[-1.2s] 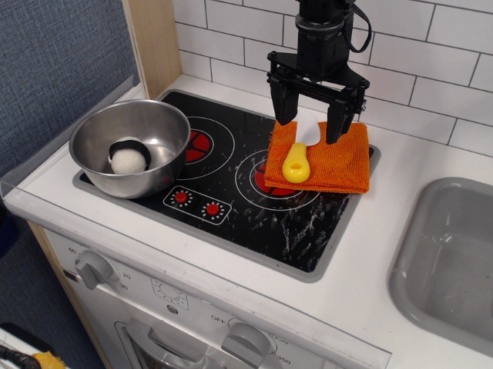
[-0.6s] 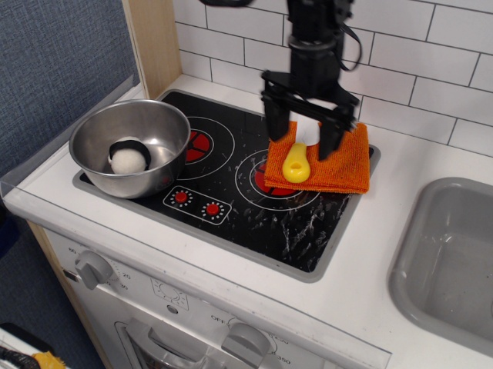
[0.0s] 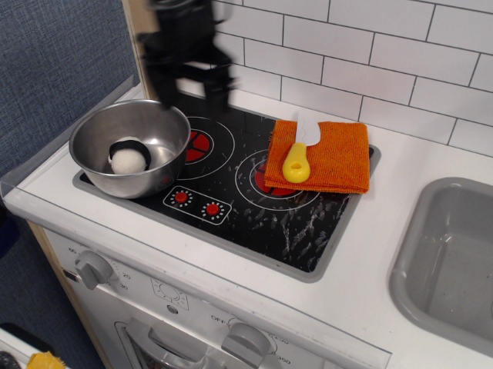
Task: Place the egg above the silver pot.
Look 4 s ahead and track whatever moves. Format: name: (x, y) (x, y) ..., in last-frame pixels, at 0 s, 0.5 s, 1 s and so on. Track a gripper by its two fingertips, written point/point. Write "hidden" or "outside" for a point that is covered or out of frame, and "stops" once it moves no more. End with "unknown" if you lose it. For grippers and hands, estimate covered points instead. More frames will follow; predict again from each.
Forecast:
white egg-shaped toy with black band: (129, 156) (129, 156) (129, 156) (129, 157) (151, 128) (188, 97) (210, 86) (205, 99) (204, 106)
black robot gripper: (168, 107)/(216, 121) (118, 127)/(165, 143) (98, 146)/(147, 161) (104, 161)/(146, 174) (129, 132)/(167, 144) (167, 102)/(202, 112) (189, 93)/(222, 101) (183, 101)/(220, 109) (182, 102)/(223, 111)

